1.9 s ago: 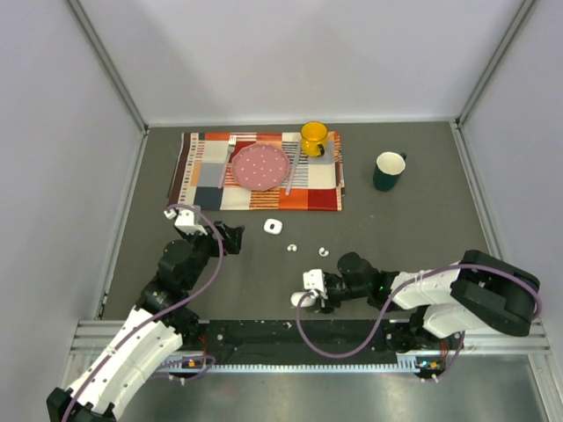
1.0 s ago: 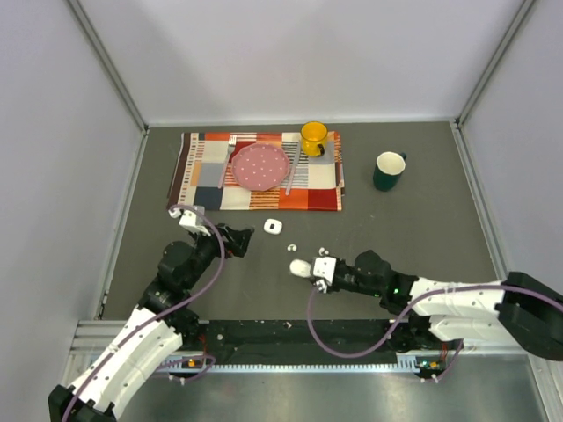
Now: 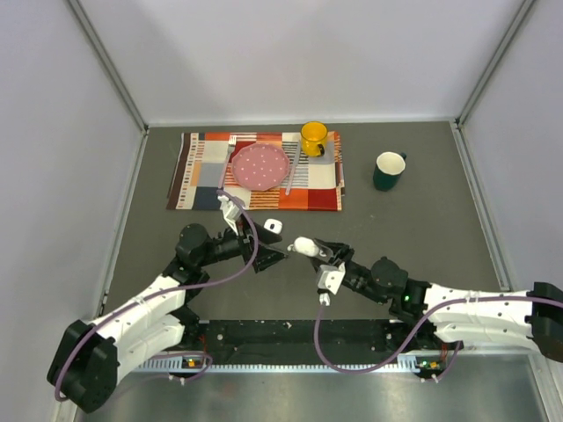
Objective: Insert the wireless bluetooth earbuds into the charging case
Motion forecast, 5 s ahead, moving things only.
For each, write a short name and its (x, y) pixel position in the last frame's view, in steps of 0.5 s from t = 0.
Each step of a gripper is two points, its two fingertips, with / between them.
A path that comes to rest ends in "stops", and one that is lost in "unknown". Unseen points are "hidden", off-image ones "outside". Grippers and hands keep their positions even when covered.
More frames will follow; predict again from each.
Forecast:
white charging case: (306, 246) (299, 244) (298, 246) (298, 244) (299, 242) (290, 246) (269, 244) (263, 244) (266, 248) (267, 250) (262, 246)
robot's left gripper: (281, 237)/(289, 253) (293, 241)/(300, 254) (298, 240)/(302, 249) (300, 238)/(305, 249) (302, 243)/(304, 248) (297, 245)/(300, 251) (274, 240)/(277, 248) (269, 238)/(273, 247) (273, 243)/(276, 252) (275, 248)/(277, 258) (270, 244)/(272, 254)
robot's right gripper: (308, 252)/(313, 241) (301, 250)/(306, 238) (299, 253)/(304, 241) (299, 250)/(304, 238) (299, 249)/(304, 237) (296, 256)/(309, 229) (293, 236)/(316, 211) (275, 262)/(294, 242) (271, 254)/(291, 236) (272, 240)/(293, 224) (273, 239)/(292, 223)

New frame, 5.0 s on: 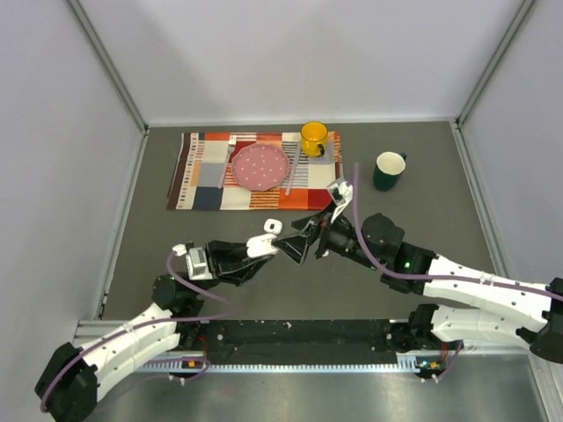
white charging case: (262, 246) (260, 242) (255, 240) (252, 239) stops
robot's left gripper: (269, 244)/(272, 253) (266, 240)/(270, 249) (261, 238)/(266, 247) (259, 237)/(264, 245) stops
robot's right gripper: (273, 238)/(292, 222) (316, 206)/(340, 205) (331, 247)/(349, 248) (321, 255)/(329, 250) (315, 255)/(322, 251) (314, 255)/(320, 251) (315, 254)/(321, 250) (316, 249)/(321, 246) (319, 247)/(323, 245) (323, 246)/(324, 246) (318, 238)/(318, 238)

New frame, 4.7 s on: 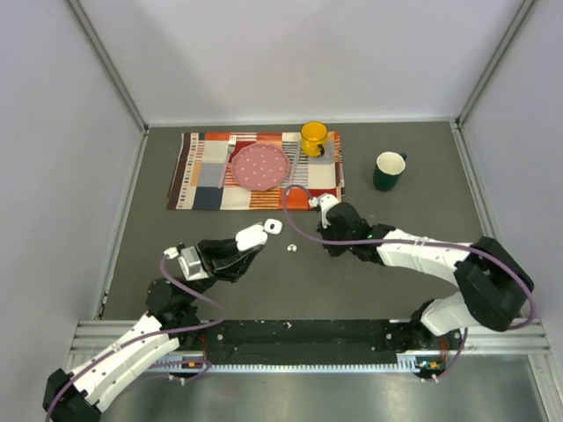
white charging case: (251, 237) (251, 239) (252, 241) (256, 246) (261, 253) (270, 262) stops
white earbud: hidden hidden (312, 255) (316, 268) (318, 278) (303, 264) (289, 262) (278, 263) (275, 264) (275, 261) (276, 259)
robot's left gripper: (257, 235)/(262, 244) (256, 236)/(261, 244) (257, 238)/(262, 246) (260, 242)/(264, 251) (269, 252)/(272, 261) (276, 261)/(278, 271) stops
robot's right gripper: (325, 244)/(325, 244) (317, 241)/(317, 241) (315, 252)/(315, 252) (320, 267)/(320, 267) (323, 280)/(323, 280) (307, 263)/(307, 263) (291, 263)/(291, 262) (280, 263)/(280, 263) (277, 265)/(277, 265) (280, 262)/(279, 257) (282, 257)/(281, 255)

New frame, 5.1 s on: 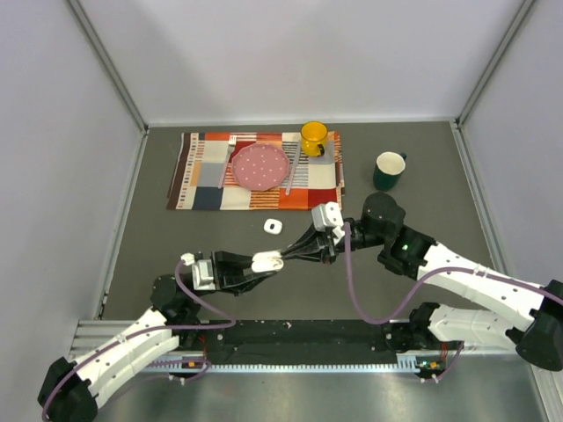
white charging case: (267, 262) (266, 260) (266, 259) (265, 259) (264, 256) (258, 249) (255, 242) (247, 240) (239, 243) (240, 235) (240, 230)
white earbud: (276, 259) (276, 261) (275, 261) (275, 260) (274, 257) (269, 249) (267, 242) (259, 239) (251, 241) (252, 234) (252, 228)
robot's left gripper: (273, 260)/(275, 270) (272, 257)/(274, 267) (272, 257)/(274, 267) (272, 257)/(274, 267) (271, 256)/(274, 266) (263, 246)/(266, 256) (261, 238)/(266, 247) (251, 229)/(256, 239) (244, 241)/(249, 251) (247, 232)/(252, 241) (251, 219)/(257, 226)
robot's right gripper: (281, 256)/(281, 255) (281, 264)/(281, 264) (278, 261)/(278, 261) (277, 260)/(277, 259) (284, 255)/(283, 251) (295, 245)/(296, 237) (307, 231)/(313, 215) (319, 195)/(339, 186) (304, 211)/(319, 215) (304, 208)/(321, 209) (303, 201)/(321, 199)

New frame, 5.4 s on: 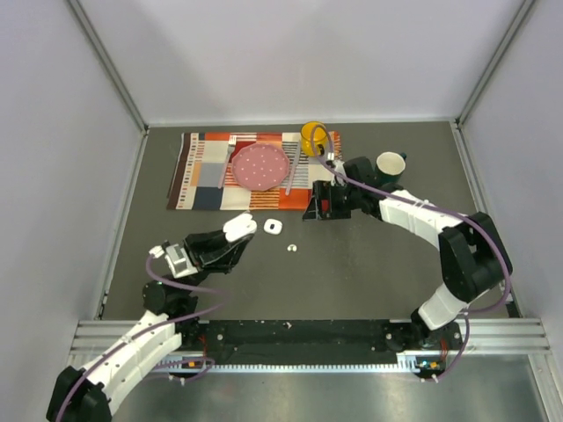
white charging case: (239, 228) (230, 234) (225, 241) (242, 230) (246, 227) (243, 228) stops
white earbud: (251, 226) (242, 232) (237, 238) (253, 228) stops
white earbud: (292, 248) (292, 248) (292, 248) (292, 248) (292, 248) (292, 248) (292, 248) (292, 249) (292, 250) (294, 247) (301, 235)
robot's left gripper: (246, 223)/(251, 232) (237, 230)/(242, 238) (232, 236)/(236, 245) (247, 227)/(251, 235) (252, 224)/(257, 232) (245, 227)/(250, 235) (248, 226)/(252, 233) stops
robot's right gripper: (304, 218)/(322, 217) (303, 223)/(318, 221) (298, 238)/(310, 236) (294, 236)/(305, 235) (291, 240)/(299, 239) (290, 242)/(295, 241) (290, 244)/(294, 243) (291, 246)/(295, 245) (292, 247)/(294, 247) (293, 248)/(295, 248) (301, 229)/(301, 229)

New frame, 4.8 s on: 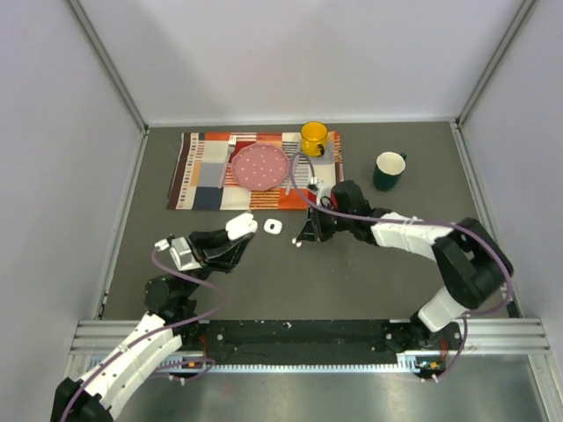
white charging case: (241, 227) (243, 228) (248, 230) (253, 233) (257, 236) (260, 241) stops
white earbud: (252, 225) (254, 226) (258, 229) (264, 234) (267, 239) (270, 246) (271, 248) (271, 249) (271, 249) (270, 249) hidden
white earbud: (296, 242) (310, 219) (302, 219) (285, 226) (268, 233) (258, 239) stops
robot's left gripper: (247, 224)/(252, 231) (248, 225)/(253, 232) (253, 228)/(258, 235) (258, 231)/(262, 238) (261, 234)/(265, 242) (265, 240)/(269, 249) stops
robot's right gripper: (297, 239)/(298, 238) (312, 217)/(313, 216) (310, 208)/(310, 208) (288, 225)/(288, 225) (269, 236)/(269, 235) (260, 241)/(260, 240) (259, 243)/(259, 243) (257, 247)/(257, 246) stops

